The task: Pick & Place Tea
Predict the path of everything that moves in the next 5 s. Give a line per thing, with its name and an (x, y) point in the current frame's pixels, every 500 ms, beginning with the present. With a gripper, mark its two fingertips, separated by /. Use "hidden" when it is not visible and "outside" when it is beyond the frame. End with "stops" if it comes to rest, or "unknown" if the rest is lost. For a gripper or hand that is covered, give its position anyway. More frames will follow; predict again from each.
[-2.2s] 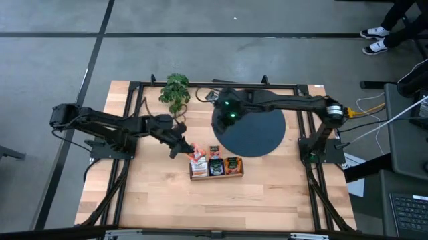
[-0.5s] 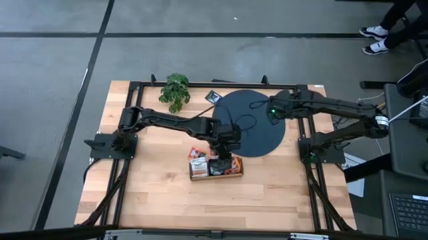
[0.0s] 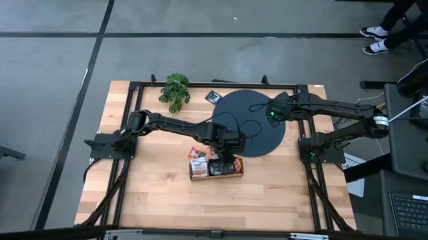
robot's left gripper: (232, 163)/(232, 163) (233, 164)/(233, 164) (232, 166)/(232, 166) (233, 166)/(233, 166) (233, 164)/(233, 167) (232, 154)/(232, 158) (221, 145)/(221, 149) (209, 148)/(209, 151) (212, 146)/(211, 149) (210, 151)/(209, 154) (210, 150)/(210, 150)
robot's right gripper: (283, 112)/(285, 111) (281, 111)/(283, 110) (279, 110)/(281, 109) (278, 110)/(280, 108) (278, 110)/(280, 108) (278, 110)/(280, 108) (274, 112)/(275, 111) (267, 115)/(268, 114) stops

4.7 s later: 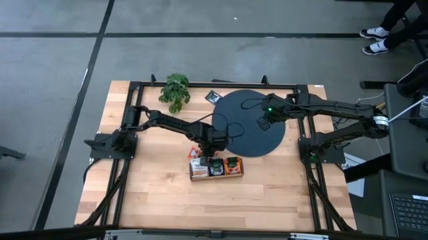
orange tea packet: (213, 153) (211, 151) (203, 142) (202, 139) (203, 141) (201, 135) (200, 135) (202, 135) (204, 134) stops
robot's left gripper: (210, 150)/(210, 153) (210, 148)/(210, 148) (197, 134)/(197, 134) (198, 136)/(198, 136) (199, 134)/(199, 134) (194, 128)/(194, 129) (193, 131)/(193, 131) (194, 134)/(194, 134) (196, 134)/(196, 134) stops
robot's right gripper: (266, 116)/(268, 115) (266, 116)/(268, 115) (266, 117)/(267, 115) (251, 121)/(252, 121) (246, 120)/(250, 118) (231, 123)/(235, 121) (216, 136)/(220, 134) (212, 139)/(216, 138) (213, 134)/(217, 134) stops

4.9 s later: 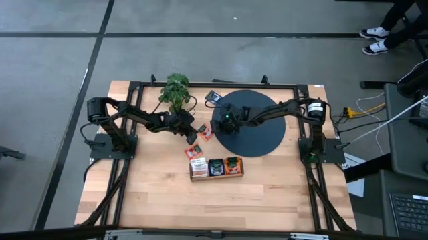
orange tea packet: (205, 133) (207, 133) (208, 134) (209, 134) (209, 135) (210, 135) (210, 136) (206, 134) (204, 133) (206, 135) (214, 145)
robot's left gripper: (198, 132)/(198, 132) (199, 132)/(199, 132) (200, 135)/(200, 135) (200, 134)/(200, 134) (201, 135)/(201, 135) (199, 132)/(200, 133) (199, 129)/(200, 131) (199, 130)/(199, 133) (201, 130)/(200, 132) (201, 134)/(201, 134) (204, 141)/(204, 141)
robot's right gripper: (211, 132)/(216, 133) (211, 131)/(214, 132) (212, 132)/(215, 133) (212, 133)/(215, 134) (213, 133)/(213, 133) (214, 132)/(214, 132) (216, 136)/(216, 136) (212, 136)/(212, 136) (209, 133)/(209, 133) (209, 133)/(210, 132) (232, 130)/(233, 129)

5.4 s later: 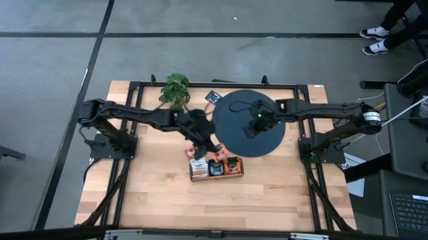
orange tea packet: (220, 152) (231, 165) stops
robot's left gripper: (216, 151)/(216, 151) (228, 167)/(228, 167) (232, 166)/(232, 166) (230, 167)/(230, 167) (230, 167)/(230, 168) (231, 161)/(232, 165) (227, 151)/(227, 155) (194, 141)/(196, 144) (185, 147)/(187, 150) stops
robot's right gripper: (247, 129)/(249, 128) (267, 124)/(270, 122) (269, 124)/(271, 122) (269, 124)/(272, 122) (269, 124)/(271, 122) (269, 124)/(271, 122) (265, 124)/(267, 123) (241, 127)/(243, 125) (219, 140)/(220, 138) (212, 142)/(214, 142) (213, 139)/(214, 138)

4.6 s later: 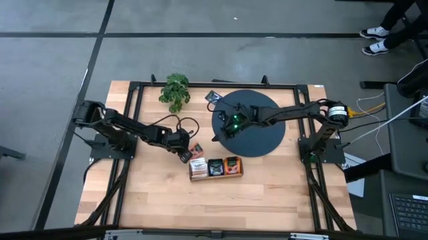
orange tea packet: (195, 151) (198, 149) (203, 145) (203, 145) (205, 145) (206, 143) (207, 142) (204, 142) (209, 131) (230, 141) (234, 154)
robot's left gripper: (185, 150)/(187, 152) (188, 147)/(189, 148) (192, 145)/(192, 145) (192, 146)/(192, 146) (195, 145)/(195, 145) (198, 142)/(198, 142) (198, 142)/(198, 142) (198, 147)/(198, 147) (198, 140)/(199, 140) (192, 136)/(192, 136) (192, 136)/(192, 136)
robot's right gripper: (212, 141)/(214, 140) (213, 137)/(215, 137) (215, 142)/(216, 141) (212, 142)/(217, 141) (210, 141)/(216, 140) (208, 144)/(213, 144) (208, 140)/(211, 140) (207, 140)/(207, 140) (212, 131)/(212, 131) (233, 133)/(233, 133) (239, 154)/(239, 154)

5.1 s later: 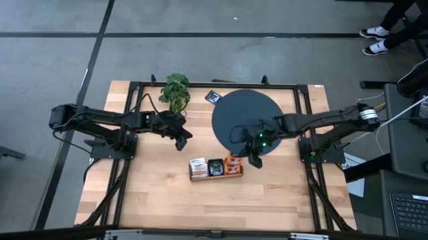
orange tea packet: (234, 157) (233, 164) stops
robot's left gripper: (192, 136)/(192, 136) (192, 136)/(193, 136) (192, 136)/(193, 136) (192, 135)/(193, 136) (192, 135)/(193, 135) (194, 132)/(194, 132) (199, 129)/(200, 129) (208, 104)/(209, 105) (213, 94)/(213, 94) (214, 92)/(214, 92) (213, 97)/(213, 97)
robot's right gripper: (239, 156)/(239, 156) (236, 163)/(236, 163) (234, 164)/(234, 164) (235, 168)/(235, 167) (235, 170)/(235, 164) (232, 157)/(233, 151) (227, 120)/(231, 116) (232, 102)/(236, 99) (234, 99)/(238, 96) (234, 102)/(239, 99) (235, 102)/(239, 99)

